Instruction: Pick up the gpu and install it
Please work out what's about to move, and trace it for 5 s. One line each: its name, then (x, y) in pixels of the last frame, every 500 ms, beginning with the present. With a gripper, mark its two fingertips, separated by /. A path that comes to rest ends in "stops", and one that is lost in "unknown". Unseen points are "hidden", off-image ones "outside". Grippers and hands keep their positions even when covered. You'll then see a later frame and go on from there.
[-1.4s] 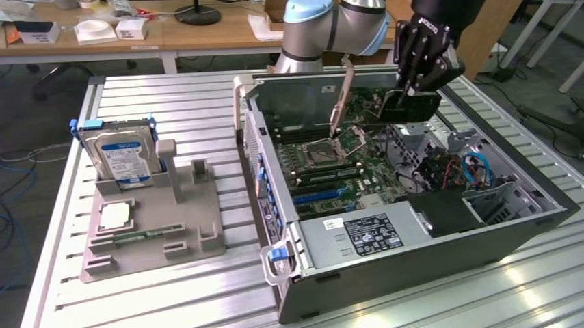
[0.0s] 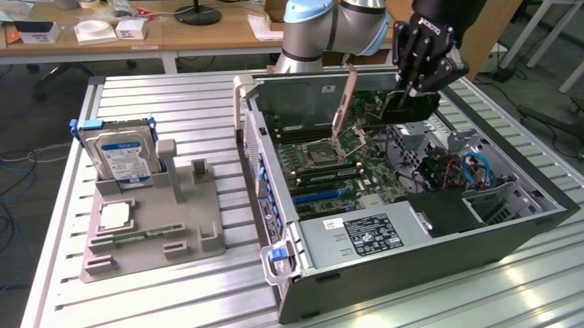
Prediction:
graphics card: (386, 107) (386, 107) (386, 108) (386, 108) (385, 111) (384, 114) (383, 117) (382, 120) (380, 124) (378, 128) (376, 131)
gripper: (397, 103)/(403, 109) (397, 103)/(403, 110) (397, 103)/(403, 110) (397, 104)/(403, 110) (397, 105)/(402, 112) (395, 108)/(401, 115) (393, 113)/(399, 120) (391, 118)/(397, 124) (389, 122)/(395, 128) (387, 124)/(393, 131) (385, 128)/(391, 135)

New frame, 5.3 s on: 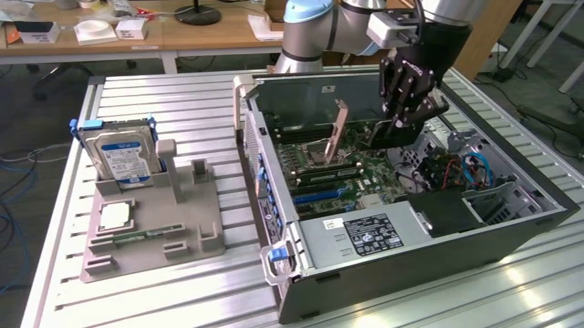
graphics card: (375, 133) (374, 136) (372, 140) (371, 141) (369, 143) (363, 146) (358, 148) (353, 151) (349, 154) (344, 156) (339, 159)
gripper: (385, 131)/(390, 138) (383, 136)/(388, 142) (382, 138)/(387, 145) (382, 138)/(387, 145) (381, 139)/(386, 146) (372, 143)/(377, 149) (369, 144)/(374, 151) (364, 146)/(368, 153) (358, 150)/(362, 156) (355, 153)/(359, 159) (348, 156)/(351, 162)

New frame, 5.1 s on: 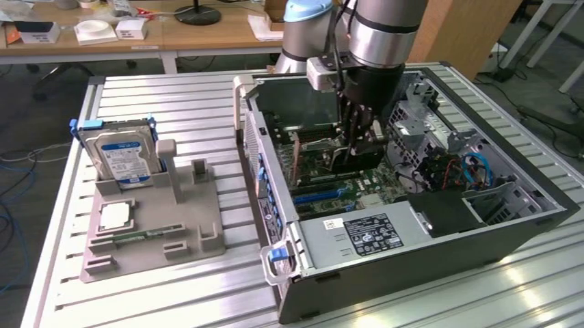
graphics card: (339, 159) (335, 162) (333, 164) (331, 167) (330, 169) (328, 171) (326, 172) (324, 174) (323, 175) stops
gripper: (346, 156)/(350, 163) (343, 160)/(346, 166) (341, 163)/(344, 170) (339, 166)/(342, 173) (336, 168)/(340, 175) (335, 171)/(338, 177) (331, 172)/(335, 179) (330, 174)/(334, 181) (329, 175)/(332, 182) stops

